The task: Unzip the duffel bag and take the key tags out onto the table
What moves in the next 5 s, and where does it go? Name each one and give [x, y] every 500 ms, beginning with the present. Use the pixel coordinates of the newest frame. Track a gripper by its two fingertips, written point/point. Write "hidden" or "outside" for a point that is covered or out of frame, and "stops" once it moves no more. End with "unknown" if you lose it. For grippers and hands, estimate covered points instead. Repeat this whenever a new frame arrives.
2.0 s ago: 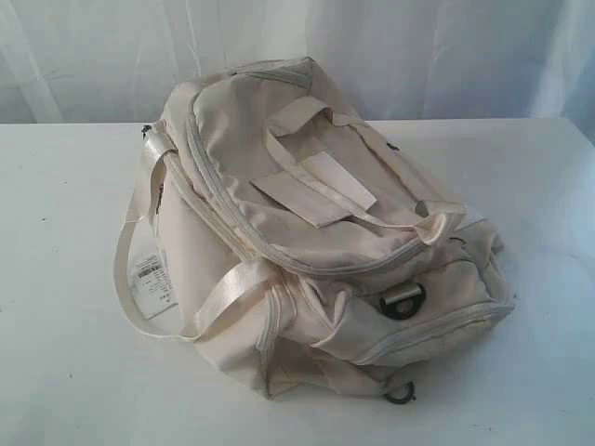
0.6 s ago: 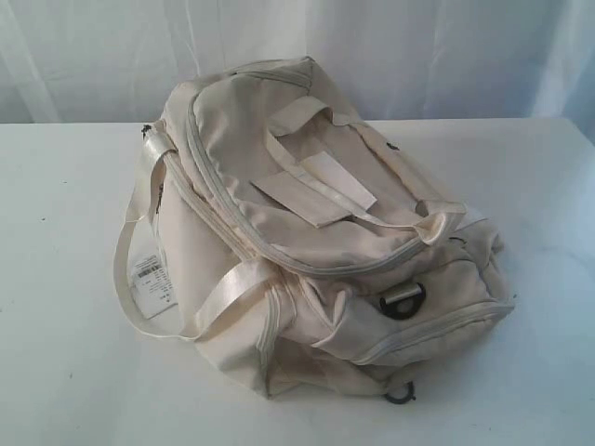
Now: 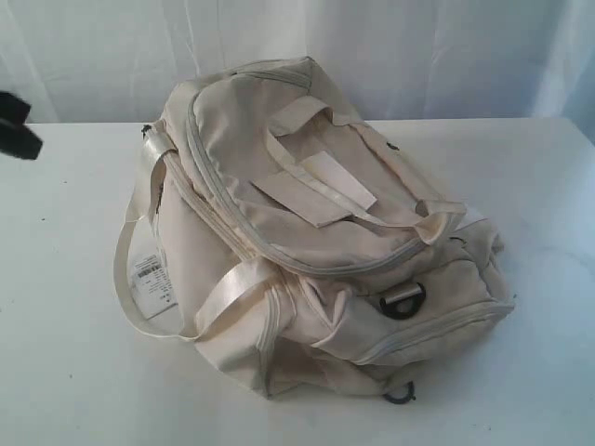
beige duffel bag: [314, 237] [314, 237] [314, 237] [269, 259] [244, 273] [244, 273] [239, 278] [225, 288] [216, 290] stops
robot's left gripper: [29, 152]/[33, 152] [106, 120]/[149, 99] [172, 154]/[180, 150] [76, 195]/[87, 189] [10, 261]/[37, 247] [7, 126]/[55, 103] [86, 194]/[100, 184] [12, 259]/[20, 252] [51, 115]/[66, 101] [277, 149]/[279, 150] [309, 215]/[347, 243]
robot's right gripper: outside outside outside outside outside outside outside outside outside [593, 241]/[593, 241] [589, 244]/[589, 244]

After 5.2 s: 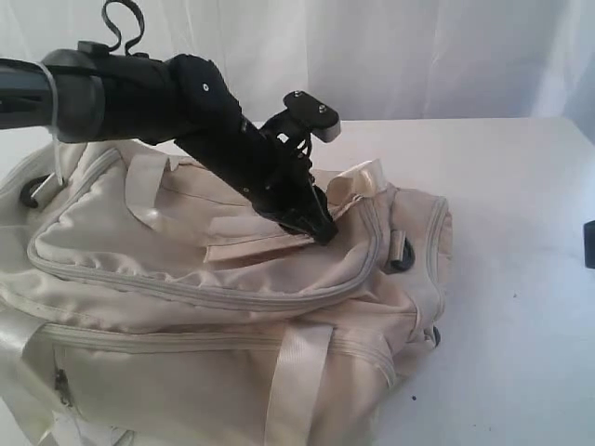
robot's left gripper: [318, 217]/[339, 231] [329, 129]/[332, 131] [303, 35]/[307, 38] [290, 75]/[294, 78] [290, 77]/[293, 80] [290, 76]/[293, 80] [290, 76]/[293, 80] [289, 80]/[293, 83] [297, 118]/[300, 121] [300, 110]/[304, 112] [301, 110]/[304, 112]
robot's right gripper: [588, 244]/[588, 244] [587, 241]/[587, 241] [553, 233]/[553, 233] [425, 79]/[456, 95] [343, 125]/[377, 154] [336, 131]/[366, 162] [341, 143]/[351, 156] [349, 130]/[350, 132] [369, 118]/[370, 119] [382, 149]/[383, 150] [398, 211]/[399, 211]

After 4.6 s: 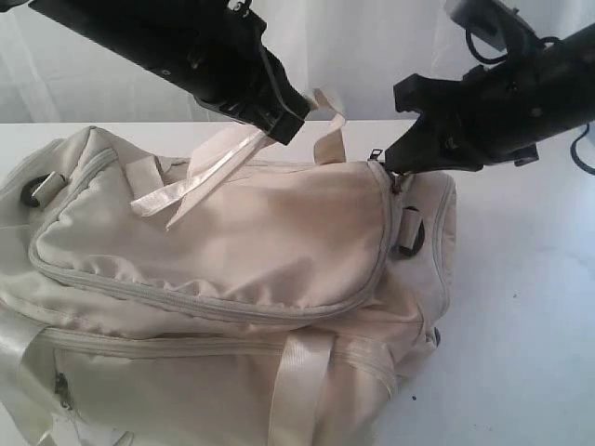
robot's left gripper: [300, 110]/[304, 112] [301, 110]/[304, 112] [287, 124]/[291, 126] [258, 80]/[262, 83] [245, 30]/[249, 33] [223, 110]/[254, 130] [217, 107]/[258, 133] [178, 49]/[212, 70] [261, 393]/[263, 397] [346, 418]/[351, 423] [360, 355]/[405, 389]
robot's right gripper: [386, 164]/[388, 165] [399, 223]/[400, 224] [359, 284]/[360, 284] [312, 303]/[313, 303] [317, 312]/[319, 312] [334, 307]/[335, 307] [297, 339]/[356, 319] [321, 259]/[376, 240] [327, 278]/[381, 272] [343, 274]/[353, 274] [342, 274]/[349, 274]

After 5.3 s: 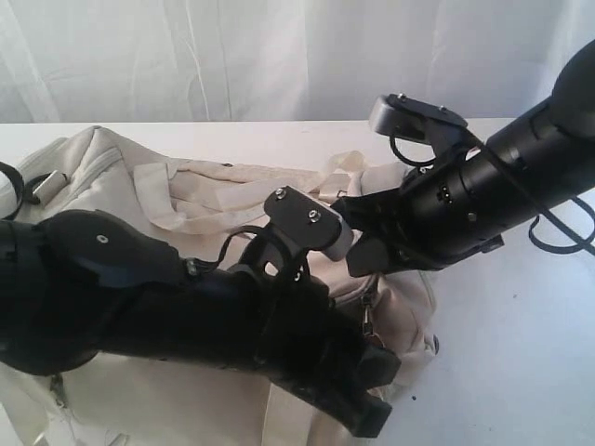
beige duffel bag: [216, 290] [216, 290] [216, 290] [216, 290] [219, 289] [226, 288] [232, 290] [237, 292] [242, 294] stops
robot's left gripper: [365, 338]/[410, 369] [383, 338]/[389, 342] [359, 356]/[364, 360] [283, 362]/[288, 366] [203, 351]/[208, 354] [127, 289]/[132, 290] [44, 251]/[50, 252] [33, 216]/[40, 218] [56, 186]/[64, 189] [163, 277]/[169, 279] [132, 339]/[136, 340]
robot's right gripper: [343, 274]/[349, 275] [344, 270]/[350, 271] [341, 274]/[348, 275] [341, 275]/[348, 275] [350, 279]/[357, 279] [397, 265]/[404, 266] [432, 256]/[439, 256] [431, 239]/[441, 239] [417, 195]/[470, 184] [321, 224]/[355, 182] [312, 246]/[342, 197]

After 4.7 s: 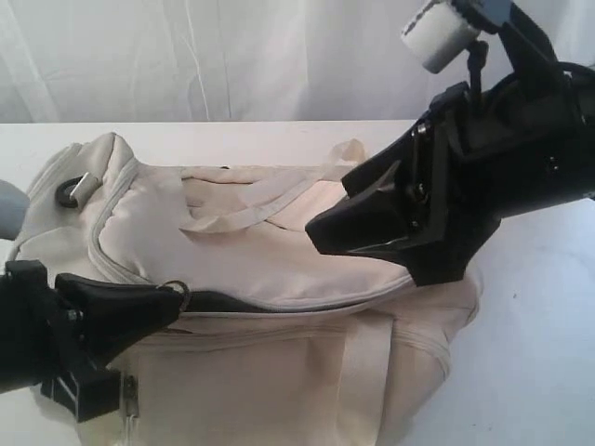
robot's left gripper: [175, 297]/[180, 299] [96, 292]/[100, 293] [68, 268]/[72, 269] [39, 280]/[43, 282] [58, 188]/[63, 189] [119, 132]/[123, 133] [111, 111]/[137, 117] [72, 52]/[76, 53] [32, 303]/[35, 305] [42, 281]/[46, 283] [43, 281]/[46, 283]
robot's right gripper: [312, 236]/[344, 190] [291, 258]/[320, 201] [159, 305]/[197, 211] [133, 307]/[145, 272] [132, 325]/[134, 320] [134, 320]/[136, 315] [131, 342]/[132, 337] [89, 323]/[147, 232] [244, 302]/[271, 241] [247, 328]/[265, 271] [253, 225]/[254, 224]

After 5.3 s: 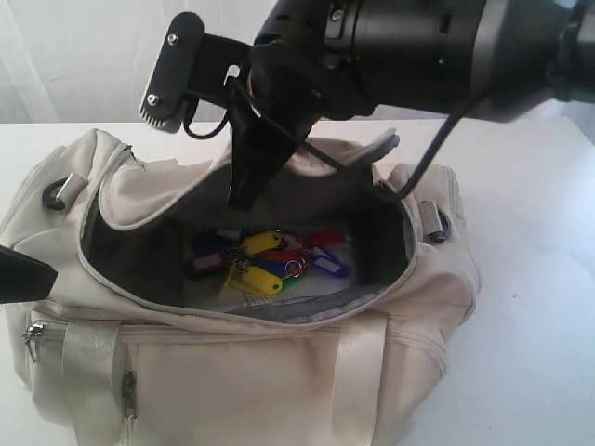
beige duffel bag: [237, 288] [237, 281] [237, 274] [237, 274] [237, 281] [237, 284] stops
robot's left gripper: [46, 282]/[49, 284] [48, 284]/[51, 285] [50, 282]/[53, 284] [50, 284]/[53, 286] [51, 287]/[54, 288] [52, 276]/[54, 278] [95, 131]/[121, 174] [179, 186]/[196, 243] [186, 80]/[188, 83] [51, 56]/[104, 72] [178, 19]/[182, 21]
robot's right gripper: [257, 136]/[257, 135] [299, 75]/[300, 74] [288, 74]/[326, 33] [333, 44]/[355, 30] [239, 154]/[239, 154] [288, 123]/[288, 123] [329, 51]/[329, 51] [330, 100]/[330, 100] [320, 95]/[320, 95] [321, 115]/[322, 115] [323, 127]/[323, 127]

